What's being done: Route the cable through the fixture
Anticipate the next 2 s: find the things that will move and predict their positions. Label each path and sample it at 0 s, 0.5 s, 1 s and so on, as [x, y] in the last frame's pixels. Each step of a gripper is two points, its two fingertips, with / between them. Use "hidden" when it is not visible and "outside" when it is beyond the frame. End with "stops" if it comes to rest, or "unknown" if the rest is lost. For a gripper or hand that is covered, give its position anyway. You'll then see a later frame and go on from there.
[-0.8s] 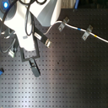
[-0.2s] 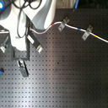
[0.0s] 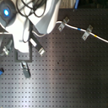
white cable with colored markers: [52, 26] [52, 26] [52, 24] [52, 24] [52, 23]
robot gripper: [23, 33]/[23, 31] [24, 32]/[23, 30] [20, 31]/[20, 29] [17, 30]/[16, 28] [17, 32]/[16, 30]

